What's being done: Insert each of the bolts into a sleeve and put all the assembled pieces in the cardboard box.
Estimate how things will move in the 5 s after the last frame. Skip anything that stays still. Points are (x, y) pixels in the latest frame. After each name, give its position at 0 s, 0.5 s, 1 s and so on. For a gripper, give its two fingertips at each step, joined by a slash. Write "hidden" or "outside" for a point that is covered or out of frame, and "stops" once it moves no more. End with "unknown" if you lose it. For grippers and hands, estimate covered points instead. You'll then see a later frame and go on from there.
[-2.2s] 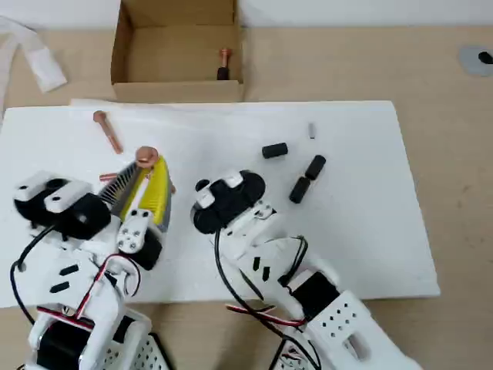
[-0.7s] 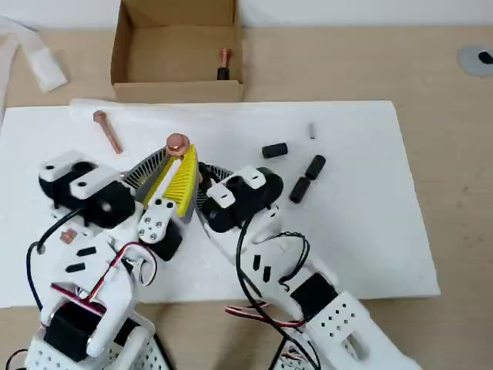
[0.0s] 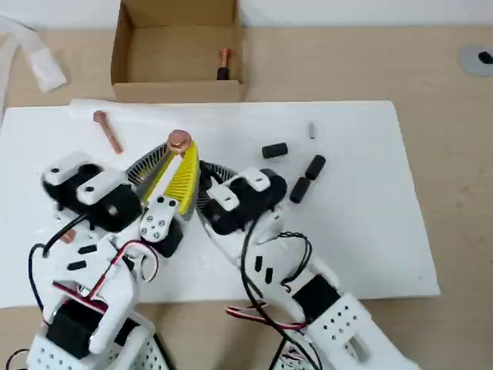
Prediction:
copper bolt: (181, 149) (181, 150) (180, 152) (180, 146) (179, 142) (183, 133) (188, 140) (188, 144) (193, 160) hidden (222, 110)
left gripper: (170, 143)/(193, 142) (170, 145)/(192, 143) (169, 146)/(192, 144) (169, 142)/(191, 140) (168, 138)/(189, 136) (172, 129)/(193, 126) (177, 136)/(197, 134) (177, 140)/(197, 138) (182, 153)/(202, 154) (142, 155)/(170, 154) (95, 151)/(107, 151)
right gripper: (197, 178)/(211, 165) (197, 181)/(212, 167) (197, 183)/(213, 170) (197, 183)/(213, 170) (196, 183)/(213, 170) (196, 184)/(211, 171) (196, 185)/(210, 171) (196, 186)/(210, 172) (197, 186)/(211, 172) (206, 160)/(220, 148) (214, 104)/(228, 96)

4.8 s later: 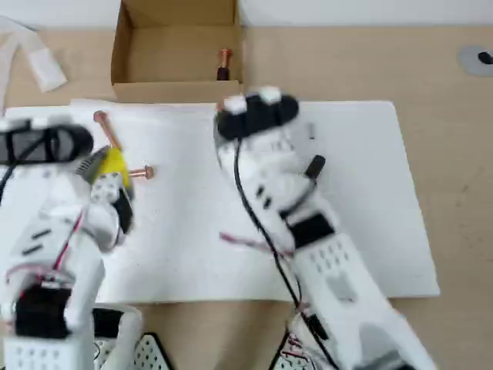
copper bolt: (222, 110) hidden hidden hidden hidden (167, 73) stops
copper bolt: (108, 132) (108, 132) (108, 132) (108, 132) (108, 132) (108, 132) (108, 132) (108, 132) (107, 132) (105, 134) (99, 126)
left gripper: (106, 148)/(117, 149) (78, 155)/(92, 154) (62, 160)/(76, 157) (62, 160)/(76, 157) (59, 152)/(78, 147) (53, 138)/(81, 131) (68, 142)/(97, 126) (85, 146)/(112, 126) (93, 141)/(111, 129) (98, 137)/(110, 129) (93, 126)/(102, 119)
right gripper: (217, 123)/(231, 114) (209, 76)/(223, 70) (203, 51)/(220, 46) (202, 58)/(223, 53) (205, 65)/(227, 60) (211, 73)/(232, 66) (212, 74)/(233, 68) (212, 75)/(233, 68) (213, 76)/(233, 69) (213, 76)/(233, 69) (216, 83)/(237, 76)

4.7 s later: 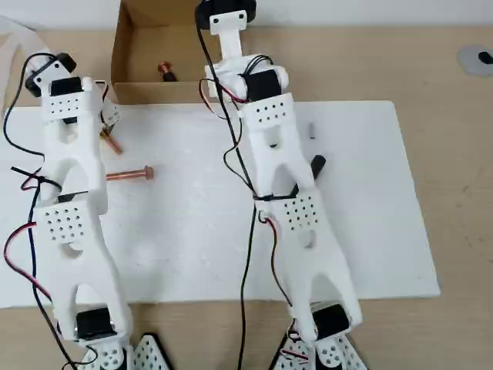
copper bolt: (105, 136) (94, 120) (87, 110) (65, 141) (47, 155) (43, 167) (43, 174) (43, 174) (42, 172) (39, 163) (36, 154)
left gripper: (100, 136)/(109, 129) (89, 118)/(98, 112) (80, 107)/(89, 102) (59, 140)/(69, 135) (43, 161)/(58, 153) (40, 174)/(56, 165) (39, 182)/(55, 173) (39, 182)/(55, 173) (39, 180)/(55, 171) (35, 170)/(51, 161) (32, 160)/(48, 152)
right gripper: (213, 76)/(233, 69) (218, 88)/(239, 81) (232, 101)/(252, 92) (259, 131)/(276, 118) (274, 153)/(279, 132) (275, 157)/(277, 136) (275, 157)/(275, 138) (275, 155)/(274, 139) (271, 154)/(270, 139) (253, 148)/(260, 133) (236, 143)/(249, 128)

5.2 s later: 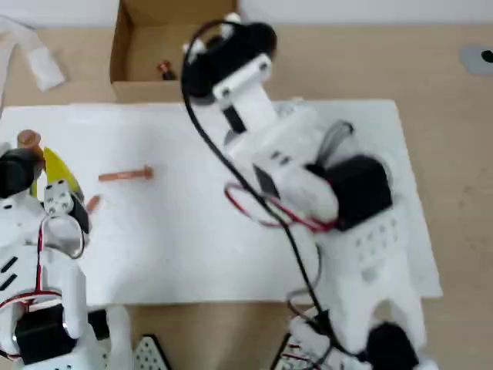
copper bolt: (35, 150) (75, 141) (115, 133) (160, 132) (186, 144) (195, 149) (197, 149) (198, 148) (203, 152) (206, 152) (204, 148)
left gripper: (31, 156)/(46, 148) (70, 147)/(87, 140) (110, 137)/(128, 131) (154, 134)/(173, 132) (179, 146)/(198, 146) (187, 150)/(206, 152) (190, 150)/(208, 151) (191, 149)/(209, 150) (196, 152)/(212, 154) (199, 152)/(216, 154) (198, 147)/(214, 147)
right gripper: (229, 140)/(244, 126) (222, 160)/(239, 146) (216, 179)/(233, 166) (211, 195)/(229, 182) stops

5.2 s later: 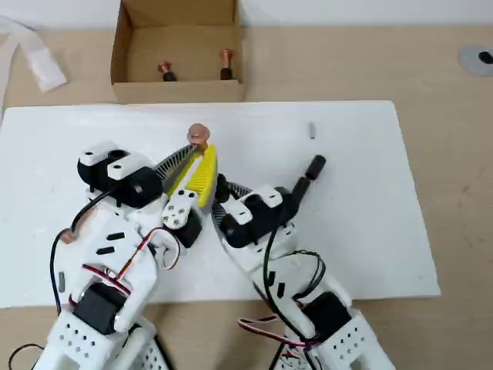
copper bolt: (203, 146) (205, 152) (209, 157) (218, 178) (220, 186) hidden hidden hidden hidden (207, 65) (213, 65)
black sleeve: (221, 188) (221, 188) (222, 187) (220, 187) (223, 192) hidden hidden hidden hidden (209, 71) (214, 72)
left gripper: (196, 145)/(213, 144) (198, 151)/(215, 151) (202, 156)/(220, 156) (207, 170)/(233, 173) (161, 155)/(184, 155) (96, 170)/(116, 170) (62, 181)/(84, 180) (58, 185)/(80, 183) (57, 195)/(79, 193) (59, 204)/(83, 202) (64, 214)/(93, 212)
right gripper: (213, 197)/(230, 183) (213, 197)/(230, 183) (214, 196)/(230, 183) (213, 196)/(230, 183) (213, 197)/(231, 183) (200, 107)/(217, 96) (197, 49)/(214, 42) (203, 51)/(219, 46) (201, 67)/(217, 62) (203, 74)/(226, 67) (234, 95)/(257, 87)

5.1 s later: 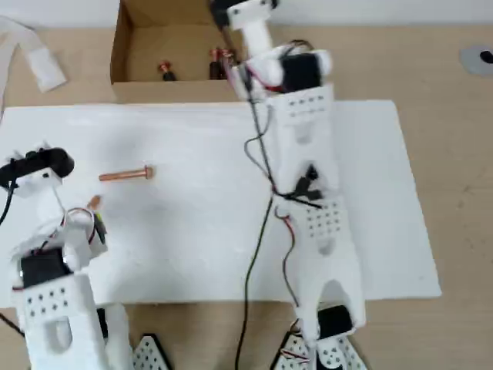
copper bolt: (127, 174) (127, 174) (127, 174) (127, 174) (127, 174) (127, 174) (126, 179) (126, 184) stops
copper bolt: (81, 220) hidden (81, 220) (101, 225) (136, 222) (160, 208) (170, 202) stops
left gripper: (65, 216)/(96, 214) (67, 210)/(99, 211) (63, 207)/(87, 216) (63, 204)/(87, 216) (80, 171)/(103, 185) (108, 159)/(122, 178) (127, 152)/(135, 173) (133, 144)/(138, 162) (129, 141)/(133, 159) (127, 166)/(131, 185) (129, 174)/(133, 193)
right gripper: (241, 100)/(264, 92) (263, 139)/(283, 126) (282, 176)/(301, 161) (289, 191)/(309, 175) (288, 194)/(307, 179) stops

